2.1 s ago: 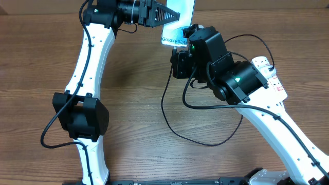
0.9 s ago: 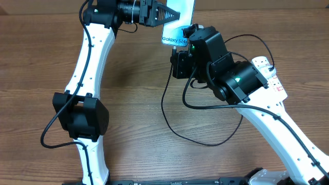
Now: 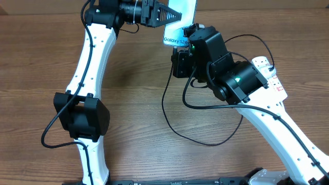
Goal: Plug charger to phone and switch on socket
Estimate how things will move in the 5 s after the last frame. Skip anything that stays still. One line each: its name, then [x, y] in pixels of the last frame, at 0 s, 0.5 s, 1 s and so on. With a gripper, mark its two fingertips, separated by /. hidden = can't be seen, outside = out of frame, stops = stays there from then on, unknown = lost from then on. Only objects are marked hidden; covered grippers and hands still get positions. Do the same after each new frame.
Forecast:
blue-screen Galaxy phone: [180, 18] [180, 18] [179, 18] [179, 17] [177, 23] [171, 36] [166, 49] [165, 70] [162, 79] [160, 82] [158, 83]
black charger cable plug: [175, 51] [175, 50] [174, 49] [175, 48] [173, 53] [168, 64] [164, 76] [163, 94] [160, 101] [159, 104] [158, 105]
robot's left gripper: [179, 16]/[179, 16] [179, 16]/[179, 16] [179, 15]/[179, 15] [179, 15]/[179, 15] [179, 14]/[179, 14] [170, 26]/[170, 26] [166, 52]/[166, 52] [164, 71]/[164, 71] [162, 80]/[162, 80] [160, 82]/[161, 81] [155, 85]/[161, 83]
robot's right gripper: [175, 59]/[175, 59] [174, 57]/[174, 57] [174, 56]/[174, 56] [175, 55]/[175, 55] [172, 51]/[183, 51] [190, 50]/[210, 54] [205, 47]/[230, 58] [206, 49]/[230, 59] stops

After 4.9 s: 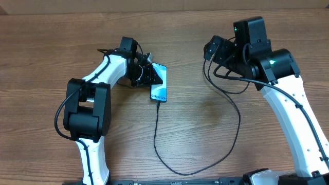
robot's left gripper: [157, 84]/[161, 83] [151, 86]/[161, 83] [148, 86]/[163, 82] [135, 86]/[152, 80] [92, 47]/[119, 39] [58, 47]/[88, 33] stops
robot's right gripper: [206, 50]/[231, 60] [206, 51]/[231, 61] [206, 52]/[231, 62] [213, 53]/[239, 64] [260, 47]/[285, 63] [294, 55]/[315, 76] [288, 69]/[309, 85] [290, 75]/[312, 89] [280, 76]/[301, 89] [280, 77]/[300, 90] [280, 79]/[300, 92]

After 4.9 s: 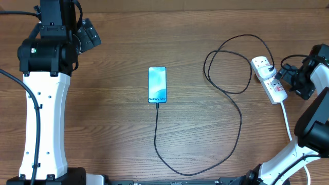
robot's right gripper: [280, 79]/[300, 92] [280, 78]/[300, 92] [278, 77]/[298, 90] [277, 78]/[297, 91] [276, 78]/[296, 92] [273, 82]/[292, 96] [284, 72]/[308, 89] [257, 88]/[287, 97] [255, 101]/[285, 110] [252, 97]/[282, 104] [240, 105]/[268, 106]

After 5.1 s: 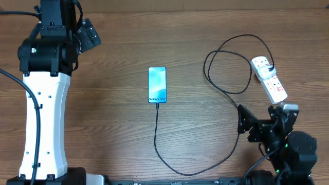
robot's left gripper: [58, 48]/[87, 34] [58, 48]/[88, 34] [58, 48]/[88, 34] [58, 48]/[88, 34] [58, 48]/[88, 34] [58, 48]/[88, 34] [58, 48]/[88, 34] [58, 49]/[88, 34] [58, 62]/[89, 49] [64, 79]/[96, 72] [69, 90]/[102, 89]
robot's right gripper: [239, 107]/[267, 107] [234, 106]/[263, 102] [234, 104]/[263, 99] [229, 106]/[258, 100] stops

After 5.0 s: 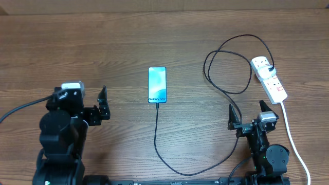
robot's left gripper: [69, 90]/[102, 89] [71, 104]/[104, 103] [71, 102]/[104, 101] [74, 104]/[106, 103] [77, 103]/[108, 103] [81, 109]/[110, 108] [78, 111]/[106, 107] stops

